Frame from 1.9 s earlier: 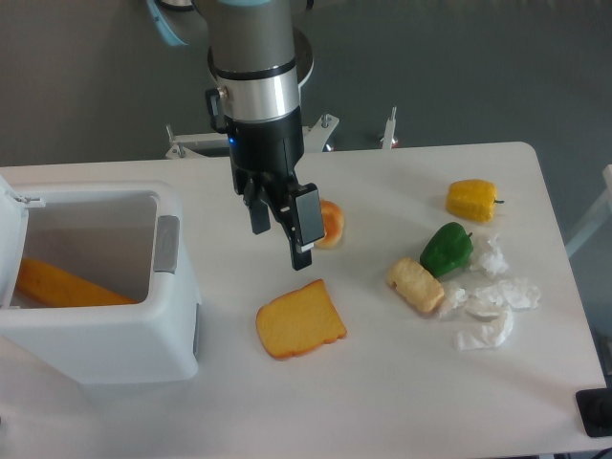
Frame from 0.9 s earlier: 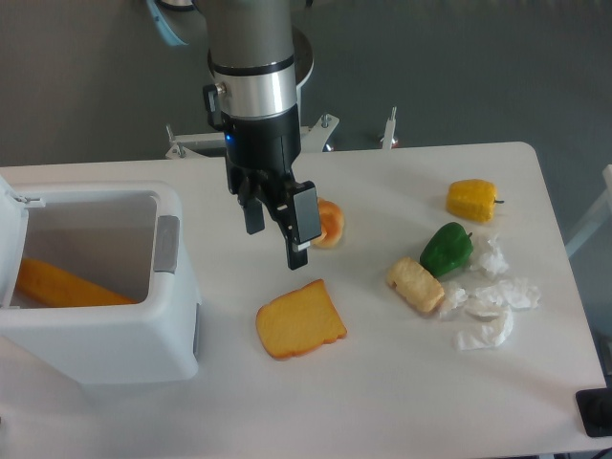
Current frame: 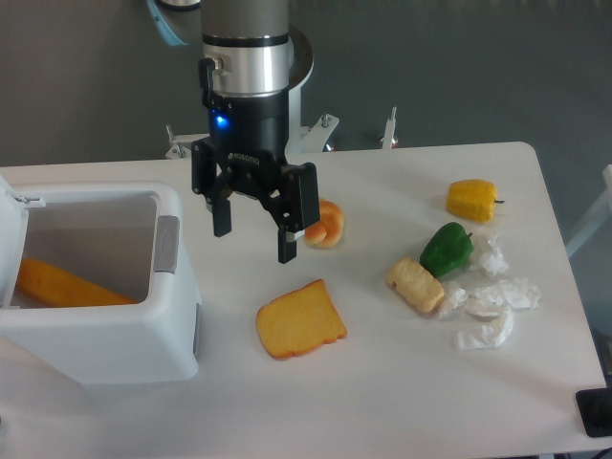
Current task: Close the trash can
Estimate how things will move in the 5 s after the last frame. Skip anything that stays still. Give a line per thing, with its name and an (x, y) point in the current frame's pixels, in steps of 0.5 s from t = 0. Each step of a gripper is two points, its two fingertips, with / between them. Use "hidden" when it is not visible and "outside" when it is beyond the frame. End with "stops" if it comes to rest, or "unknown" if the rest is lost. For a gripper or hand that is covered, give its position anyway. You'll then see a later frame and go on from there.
gripper: (284, 257)/(223, 234) (252, 249)/(175, 230) (198, 235)/(113, 218) (148, 190)/(56, 172) (56, 156)/outside outside outside outside outside outside outside

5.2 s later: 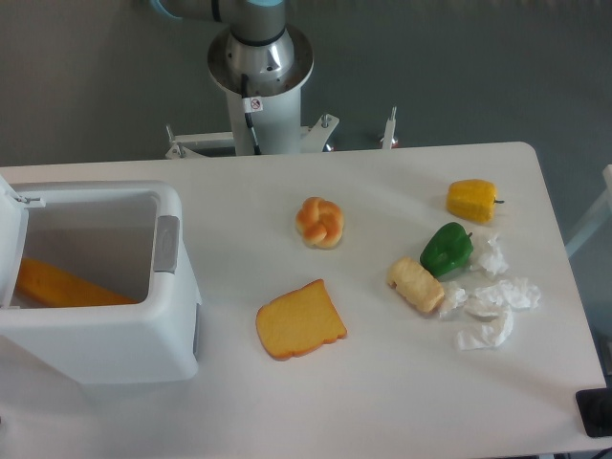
white trash can lid: (10, 237) (9, 232) (10, 223) (20, 220) (39, 228) (59, 238) (64, 242) (68, 245) (71, 247) stops
gripper: outside outside outside outside (34, 240)/outside (86, 251)/(22, 228) (108, 258)/(43, 236) (119, 259)/(51, 240) (110, 260)/(35, 242) (118, 263)/(43, 245) (124, 264)/(49, 246)

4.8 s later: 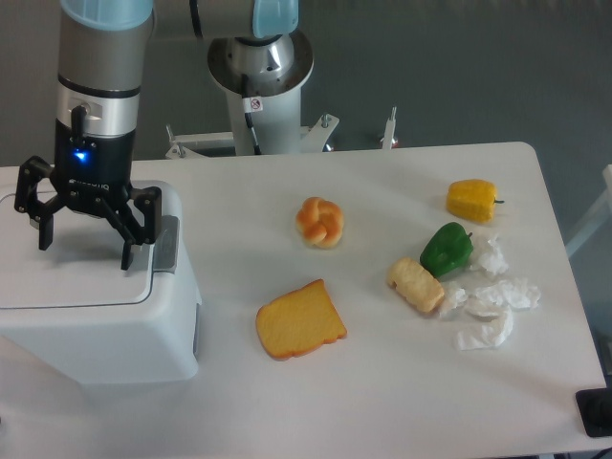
gripper: (124, 264)/(49, 246) (121, 261)/(47, 242) (120, 252)/(45, 230) (124, 247)/(51, 226) (124, 247)/(51, 226) (125, 248)/(51, 227) (125, 248)/(52, 227) (125, 248)/(52, 227) (126, 249)/(54, 228) (122, 243)/(47, 221) (149, 240)/(70, 220)

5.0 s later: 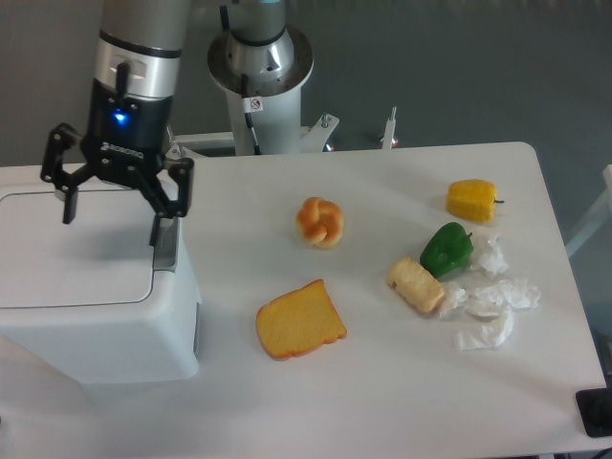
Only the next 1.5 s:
gripper: (149, 240)/(70, 220) (229, 239)/(155, 222) (307, 226)/(237, 207) (389, 203)/(325, 184)

